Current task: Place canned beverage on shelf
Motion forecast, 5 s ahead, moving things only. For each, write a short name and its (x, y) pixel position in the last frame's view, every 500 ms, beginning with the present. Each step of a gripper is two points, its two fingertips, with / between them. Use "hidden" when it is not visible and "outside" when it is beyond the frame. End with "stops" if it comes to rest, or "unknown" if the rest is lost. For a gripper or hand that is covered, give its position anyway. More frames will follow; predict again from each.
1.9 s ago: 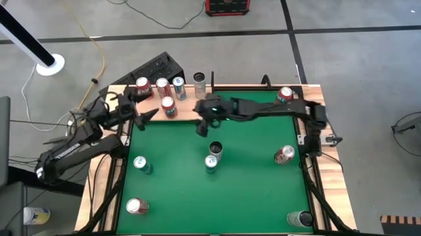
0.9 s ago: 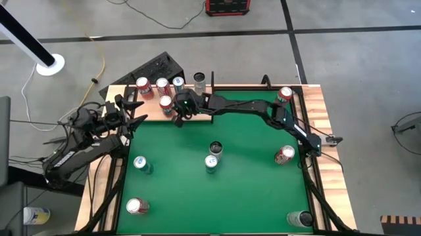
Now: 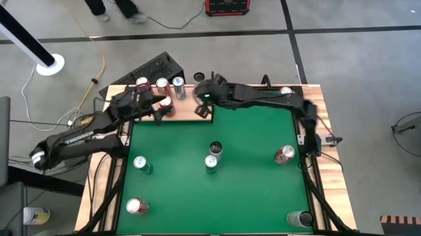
red soda can: (167, 106) (167, 106) (166, 106) (163, 106) (159, 107) (155, 108) (152, 107) (151, 106) (149, 105) (147, 104) (146, 103)
robot's left gripper: (167, 96)/(172, 105) (175, 92)/(178, 96) (179, 98)/(179, 98) (171, 101)/(171, 101) (167, 101)/(167, 101) (166, 106)/(166, 106) (164, 105)/(164, 105) (158, 101)/(158, 101) (155, 101)/(155, 101) (149, 98)/(149, 98) (148, 104)/(148, 104)
robot's right gripper: (202, 92)/(202, 92) (221, 94)/(221, 94) (220, 99)/(220, 99) (220, 99)/(220, 99) (221, 100)/(221, 100) (219, 102)/(220, 102) stops

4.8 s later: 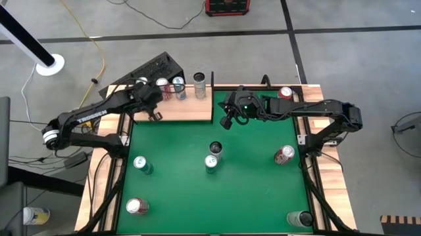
robot's left gripper: (154, 101)/(154, 101) (141, 107)/(141, 107) (141, 104)/(141, 104) (142, 103)/(142, 103) (141, 106)/(141, 106) (142, 104)/(142, 104) (141, 102)/(141, 102) (144, 106)/(144, 106) (158, 121)/(158, 121) (154, 168)/(154, 168) (129, 217)/(129, 217)
robot's right gripper: (218, 104)/(218, 104) (218, 103)/(218, 103) (218, 105)/(218, 105) (218, 105)/(218, 105) (217, 105)/(218, 105) (217, 106)/(217, 106) (217, 106)/(217, 106) (218, 109)/(218, 109) (225, 127)/(226, 126) (226, 135)/(226, 135) (222, 135)/(223, 135)

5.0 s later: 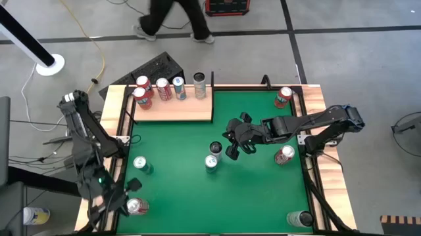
robot's left gripper: (129, 217)/(129, 217) (149, 206)/(145, 211) (151, 202)/(141, 216) (147, 200)/(137, 215) (143, 201)/(134, 215) (140, 199)/(131, 213) (142, 196)/(133, 211) (139, 198)/(130, 213) (139, 199)/(130, 215) (138, 199)/(130, 214) (142, 198)/(134, 212)

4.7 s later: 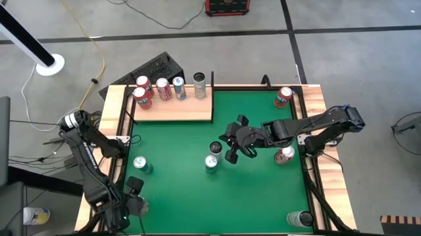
red and silver patterned can: (137, 206) (140, 206) (154, 193) (166, 151) (167, 115) (166, 104) (165, 103) stops
robot's left gripper: (139, 199)/(131, 214) (142, 198)/(135, 210) (151, 188)/(145, 200) (170, 143)/(164, 154) (166, 105)/(164, 116) (165, 94)/(164, 104) (163, 93)/(163, 102) (163, 93)/(163, 103) (162, 92)/(163, 103) (161, 91)/(161, 102) (162, 102)/(161, 111)
robot's right gripper: (219, 138)/(219, 138) (219, 138)/(219, 138) (219, 138)/(219, 138) (219, 138)/(219, 138) (219, 134)/(219, 133) (219, 121)/(219, 120) stops

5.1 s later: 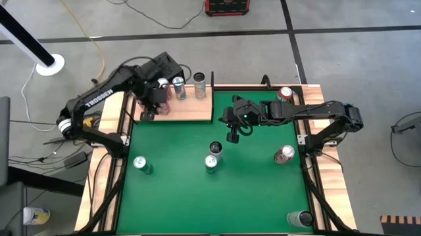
robot's left gripper: (160, 107)/(159, 113) (159, 107)/(159, 107) (158, 103)/(158, 103) (158, 104)/(158, 104) (159, 104)/(159, 104) (155, 132)/(155, 132) (144, 159)/(144, 160) (148, 155)/(145, 164) (146, 156)/(143, 170) stops

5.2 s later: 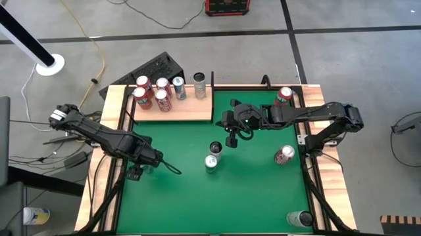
slim teal can: (145, 165) (151, 151) (169, 118) (177, 105) stops
robot's left gripper: (146, 157)/(142, 170) (156, 145)/(152, 155) (180, 106)/(177, 115) (178, 98)/(175, 106) (178, 96)/(175, 107) (181, 89)/(179, 102) (175, 91)/(174, 105) (176, 106)/(175, 117) (168, 87)/(174, 94) (172, 90)/(178, 97) (171, 87)/(179, 97)

